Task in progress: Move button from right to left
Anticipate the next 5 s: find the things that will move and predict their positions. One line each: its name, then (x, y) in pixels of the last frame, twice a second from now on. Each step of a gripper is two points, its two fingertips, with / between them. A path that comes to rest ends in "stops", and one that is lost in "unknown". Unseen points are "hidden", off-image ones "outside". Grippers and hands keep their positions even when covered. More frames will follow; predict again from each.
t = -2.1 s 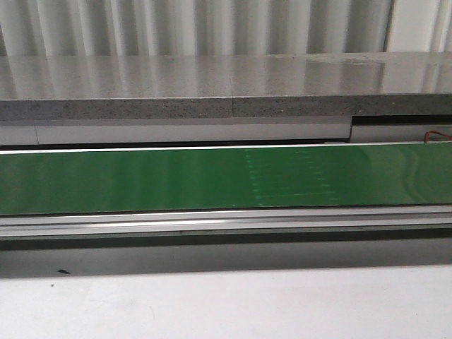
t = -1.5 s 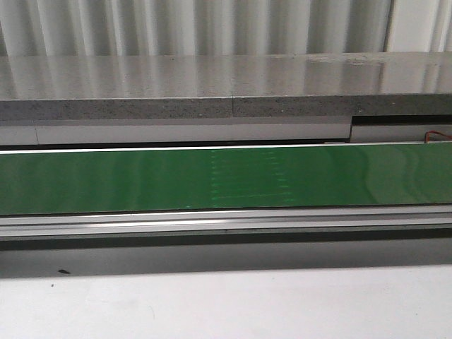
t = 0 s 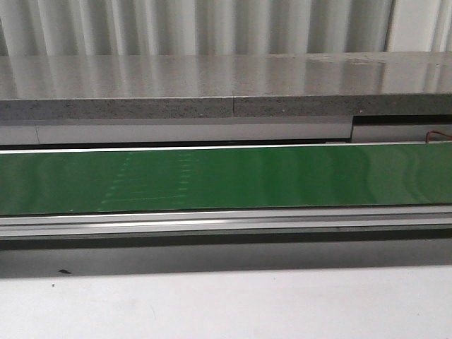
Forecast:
push button with yellow cap and blue base: hidden hidden hidden hidden hidden hidden hidden hidden (451, 150) (440, 154) (415, 157)

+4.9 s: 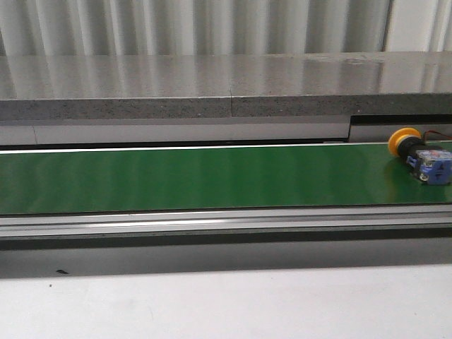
push button with yellow cap and blue base: (421, 157) (389, 158) (354, 159) (322, 160) (289, 160) (256, 161) (224, 162) (191, 163) (158, 164) (123, 165) (61, 134)
robot's left gripper: outside outside outside outside outside outside outside outside/(41, 136) (117, 174)/(175, 160) (118, 209)/(156, 205) (90, 160)/(119, 158)

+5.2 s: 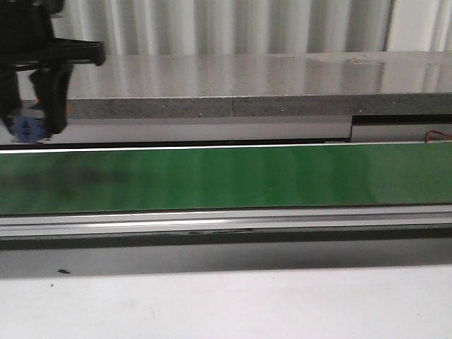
robot's left gripper: (32, 157)/(61, 157) outside outside outside outside outside outside outside outside stops

